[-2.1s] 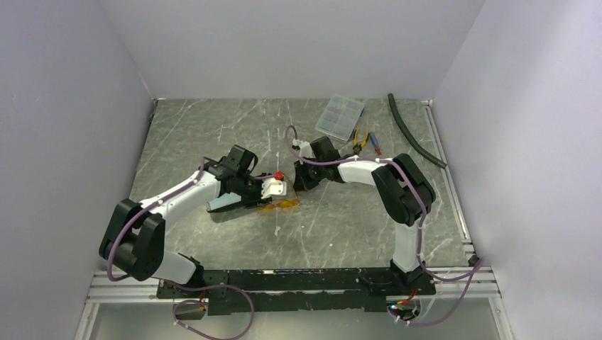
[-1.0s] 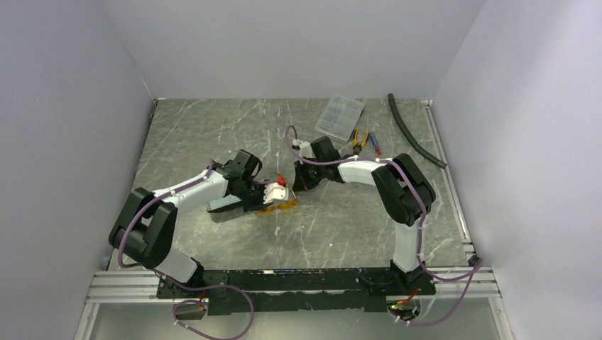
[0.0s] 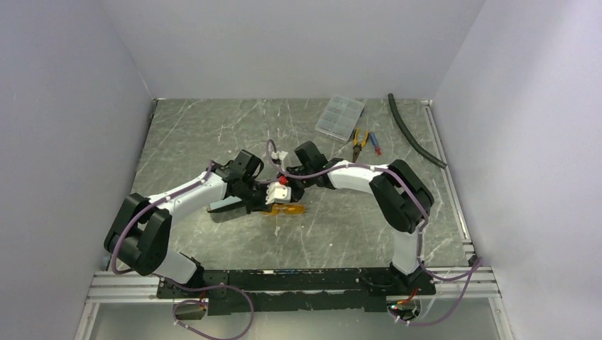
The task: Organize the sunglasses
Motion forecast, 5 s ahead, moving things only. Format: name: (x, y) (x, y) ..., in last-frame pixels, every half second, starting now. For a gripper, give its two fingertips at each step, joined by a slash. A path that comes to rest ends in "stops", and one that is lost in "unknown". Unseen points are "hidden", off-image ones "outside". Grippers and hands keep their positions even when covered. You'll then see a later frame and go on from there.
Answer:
orange sunglasses: (284, 209) (281, 196) (279, 184) (277, 184) (277, 187) (277, 189) (278, 190) stops
robot's left gripper: (271, 211)/(271, 211) (271, 208)/(271, 208) (268, 188)/(268, 188) (266, 191)/(266, 191) (266, 194)/(266, 194) (266, 194)/(266, 194) (266, 193)/(266, 194) (258, 177)/(262, 196) (214, 170)/(224, 183) (210, 184)/(216, 192) (215, 190)/(216, 190)
robot's right gripper: (278, 203)/(278, 203) (296, 185)/(302, 180) (303, 178)/(315, 163) (298, 180)/(305, 162) (287, 189)/(289, 170) (284, 187)/(284, 181) (284, 188)/(284, 184) (286, 187)/(286, 183) (289, 186)/(291, 183) stops

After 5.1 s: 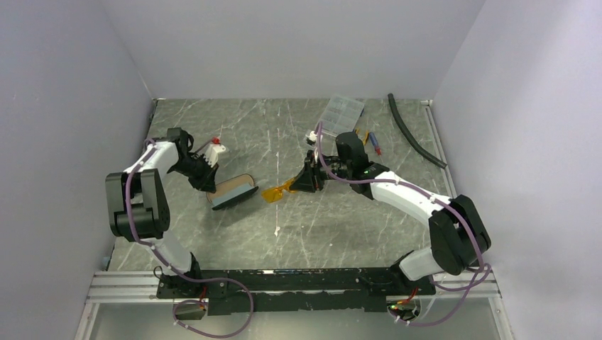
black glasses case: (232, 192) (257, 192) (274, 190) (279, 190) (279, 191) (280, 191) (280, 191) (280, 191) (280, 191) stops
robot's left gripper: (216, 190)/(216, 190) (238, 185)/(238, 185) (255, 180)/(255, 180) (260, 180)/(260, 180) (260, 181)/(260, 181) (261, 182)/(261, 182) (261, 182)/(261, 182) (261, 182)/(261, 182) (261, 182)/(261, 182) (262, 181)/(262, 181) (269, 182)/(269, 182)
robot's right gripper: (290, 187)/(291, 184) (287, 181)/(289, 179) (282, 182)/(284, 181) (281, 186)/(283, 186) (281, 188)/(286, 189) (282, 189)/(292, 189) (288, 185)/(301, 183) (294, 188)/(300, 187) (292, 189)/(296, 188) (295, 186)/(300, 184) (298, 177)/(306, 173)

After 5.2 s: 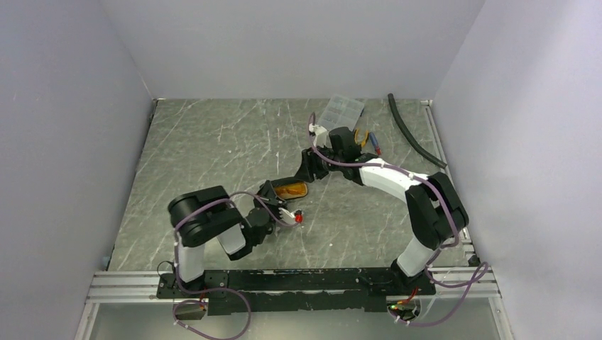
black glasses case: (286, 189) (286, 189) (286, 192) (282, 203) (284, 208) (286, 209) (287, 210) (288, 208) (287, 211) stops
robot's left gripper: (271, 183)/(271, 183) (272, 188)/(272, 188) (270, 183)/(272, 194) (264, 186)/(267, 204) (265, 192)/(267, 210) (266, 192)/(268, 209) (266, 192)/(269, 210) (262, 188)/(267, 208) (234, 181)/(244, 198) (243, 189)/(251, 210) (242, 186)/(251, 207)
robot's right gripper: (295, 177)/(304, 171) (292, 186)/(300, 179) (294, 189)/(302, 181) (295, 189)/(303, 181) (287, 208)/(293, 188) (284, 219)/(286, 199) (283, 219)/(287, 204) (286, 210)/(293, 194) (286, 208)/(298, 186) (282, 212)/(294, 192) (274, 220)/(292, 205)

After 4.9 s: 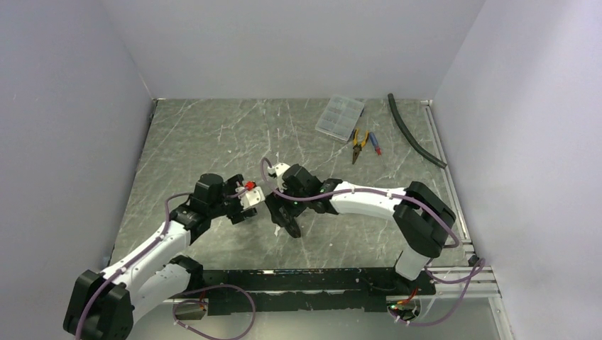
black glasses case: (286, 216) (299, 205) (331, 182) (341, 178) stops
robot's left gripper: (243, 187)/(251, 208) (237, 183)/(247, 204) (235, 183)/(245, 203) (234, 182)/(244, 202) (233, 184)/(243, 204) (195, 174)/(215, 182) (190, 176)/(212, 175) (194, 167)/(217, 166) (193, 165)/(216, 165) (197, 170)/(220, 172) (196, 165)/(219, 167)
robot's right gripper: (273, 220)/(292, 204) (287, 210)/(297, 203) (335, 176)/(346, 172) (331, 177)/(350, 165) (315, 186)/(338, 173) (404, 173)/(426, 190) (414, 174)/(430, 195) (411, 173)/(429, 190) (403, 165)/(425, 178) (394, 159)/(419, 169) (394, 161)/(419, 170)

